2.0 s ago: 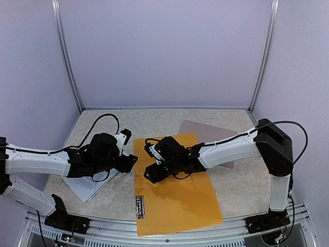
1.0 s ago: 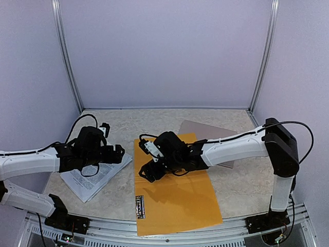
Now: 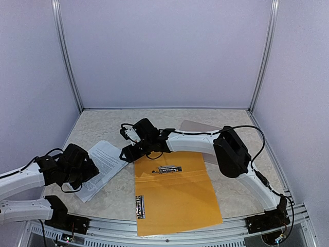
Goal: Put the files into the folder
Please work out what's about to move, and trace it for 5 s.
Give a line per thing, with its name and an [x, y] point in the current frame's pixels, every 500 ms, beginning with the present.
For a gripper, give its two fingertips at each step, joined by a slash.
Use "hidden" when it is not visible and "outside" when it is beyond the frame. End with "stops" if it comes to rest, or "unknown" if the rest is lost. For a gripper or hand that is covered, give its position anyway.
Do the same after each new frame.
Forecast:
right gripper: [120, 158]/[129, 163] [121, 158]/[129, 162] [122, 158]/[130, 162] [123, 158]/[131, 162] [124, 158]/[131, 162] [125, 158]/[132, 162] [126, 158]/[133, 162] [127, 158]/[133, 162] [128, 157]/[134, 162] [129, 155]/[135, 160] [129, 153]/[135, 158]

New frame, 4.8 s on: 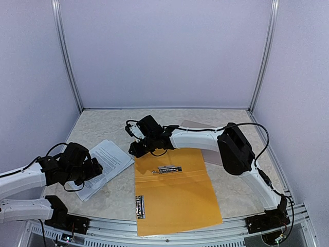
printed paper sheet: [98, 168] [98, 168] [98, 168] [98, 168] [98, 168] [98, 168] [98, 168] [98, 167] [104, 162] [108, 158] [108, 156]
stack of white papers: [98, 169] [98, 169] [98, 169] [98, 169] [98, 169] [98, 169] [98, 169] [99, 168] [104, 164] [107, 160] [107, 160]
left gripper: [101, 167]/[102, 172] [101, 167]/[102, 172] [101, 167]/[101, 172] [101, 167]/[101, 172] [95, 173]/[94, 179] [78, 191]/[73, 198] [67, 197]/[69, 203] [69, 196]/[72, 203] [74, 187]/[77, 193] [77, 182]/[79, 187] [80, 175]/[81, 181]
right gripper: [129, 152]/[136, 157] [127, 156]/[134, 160] [128, 159]/[134, 164] [130, 158]/[135, 164] [129, 155]/[135, 162] [122, 155]/[131, 161] [119, 160]/[128, 165] [120, 162]/[129, 166] [128, 157]/[137, 161] [136, 153]/[142, 159] [135, 149]/[141, 155]

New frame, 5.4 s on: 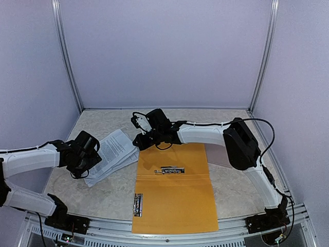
printed paper sheet: [108, 154] [110, 155] [110, 155] [110, 155] [110, 155] [111, 154] [111, 153] [112, 152] [112, 152] [112, 152] [107, 144]
left gripper: [83, 169]/[82, 175] [81, 167]/[78, 174] [76, 176]/[76, 182] [77, 179]/[77, 185] [78, 179]/[78, 185] [80, 176]/[80, 182] [84, 172]/[84, 175] [86, 168]/[85, 171] [86, 166]/[86, 169] [86, 164]/[86, 166] [85, 149]/[85, 151]
right gripper: [133, 144]/[140, 150] [132, 144]/[140, 151] [127, 146]/[136, 152] [127, 150]/[136, 155] [128, 151]/[137, 157] [129, 151]/[137, 156] [129, 150]/[137, 156] [129, 150]/[137, 156] [129, 150]/[138, 155] [129, 149]/[138, 155] [134, 144]/[142, 150]

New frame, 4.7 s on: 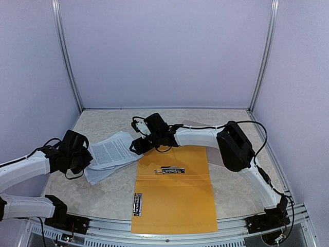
printed paper sheet: [112, 152] [99, 132] [127, 119] [153, 129] [170, 148] [177, 152] [174, 152] stops
left gripper: [86, 163]/[86, 165] [84, 130]/[84, 132] [119, 99]/[119, 101] [138, 112]/[138, 114] [144, 144]/[143, 146] [149, 155]/[149, 157] [148, 155]/[147, 157] [148, 156]/[147, 158] [148, 157]/[147, 159] [148, 157]/[146, 161] [149, 158]/[143, 164]
right gripper: [130, 149]/[138, 154] [140, 137]/[148, 144] [169, 124]/[176, 132] [190, 121]/[196, 130] [201, 125]/[207, 133] [200, 133]/[207, 141] [199, 134]/[207, 142] [199, 135]/[206, 143] [198, 136]/[205, 144] stops

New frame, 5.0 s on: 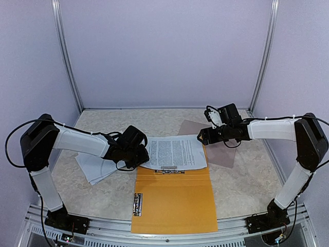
left gripper: [149, 158]/[143, 164] [148, 159]/[138, 165] [151, 154]/[145, 160] [158, 159]/[151, 165] [161, 163]/[153, 168] [161, 164]/[153, 169] [163, 168]/[153, 172] [167, 168]/[156, 173] [171, 165]/[161, 171] [175, 161]/[169, 167] [175, 156]/[167, 162]
right gripper: [197, 138]/[205, 145] [196, 138]/[203, 146] [187, 146]/[197, 154] [185, 157]/[196, 164] [182, 157]/[192, 164] [178, 157]/[186, 163] [176, 157]/[185, 163] [176, 157]/[185, 163] [176, 157]/[185, 163] [176, 157]/[185, 163] [175, 154]/[184, 161]

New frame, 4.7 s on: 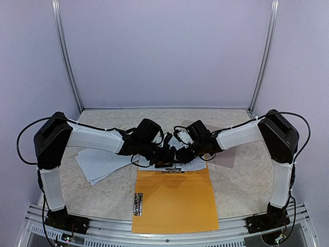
left gripper: [176, 160]/[172, 166] [174, 154]/[163, 159] [166, 149]/[155, 154] [161, 151]/[151, 155] [160, 152]/[151, 156] [160, 152]/[151, 156] [160, 154]/[151, 157] [163, 163]/[153, 168] [168, 169]/[155, 174] [166, 167]/[166, 177] [168, 169]/[170, 178]
right gripper: [176, 157]/[185, 163] [175, 153]/[183, 160] [178, 149]/[188, 157] [174, 160]/[184, 168] [171, 166]/[179, 173] [172, 165]/[180, 173] [173, 165]/[180, 173] [175, 165]/[180, 173] [176, 165]/[181, 173] stops

